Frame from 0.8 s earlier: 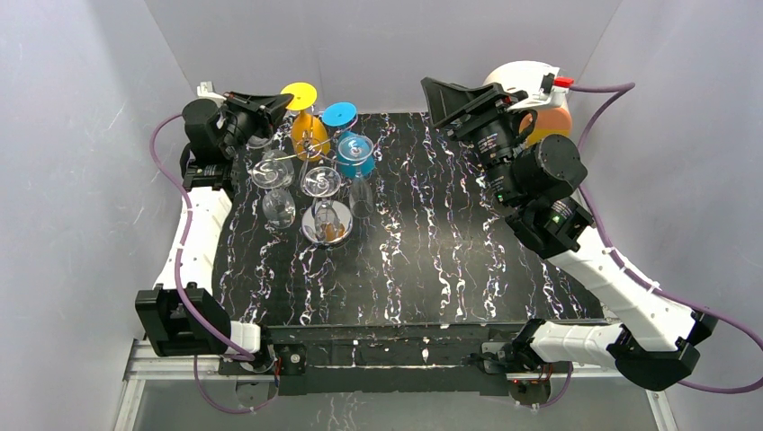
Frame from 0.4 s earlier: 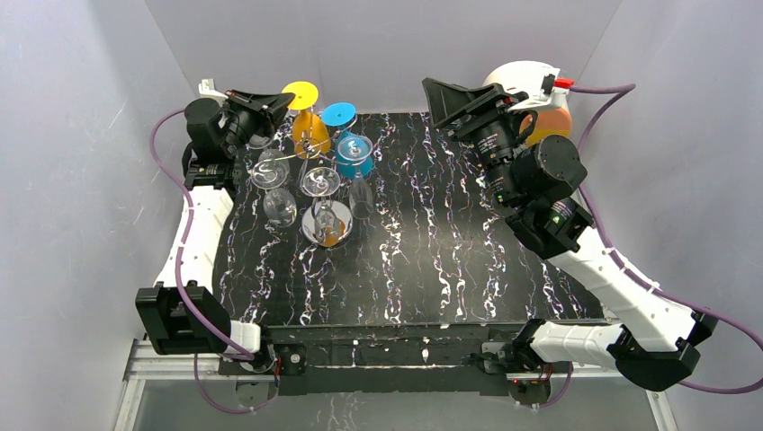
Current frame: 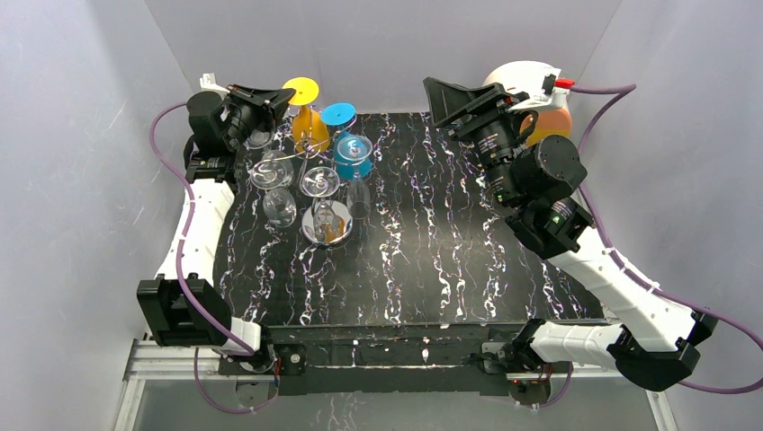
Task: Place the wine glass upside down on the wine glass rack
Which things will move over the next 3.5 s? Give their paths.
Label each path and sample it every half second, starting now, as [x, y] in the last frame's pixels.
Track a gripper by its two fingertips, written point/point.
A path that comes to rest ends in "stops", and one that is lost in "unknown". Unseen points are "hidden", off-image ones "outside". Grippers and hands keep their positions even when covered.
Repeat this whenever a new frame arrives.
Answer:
yellow-orange wine glass: [306, 117] [301, 114] [295, 115] [304, 131] stops
robot's left gripper: [292, 91]/[292, 90] [288, 87]/[288, 86] [282, 88]/[282, 86] [273, 99]/[275, 92] [249, 106]/[264, 82] [188, 157]/[219, 125] [156, 203]/[199, 174] [131, 212]/[180, 183]
robot's right gripper: [429, 77]/[452, 84] [430, 77]/[452, 84] [430, 77]/[452, 84] [429, 79]/[451, 86] [435, 84]/[457, 92] [485, 123]/[513, 136] [544, 131]/[583, 146] [573, 115]/[622, 132]

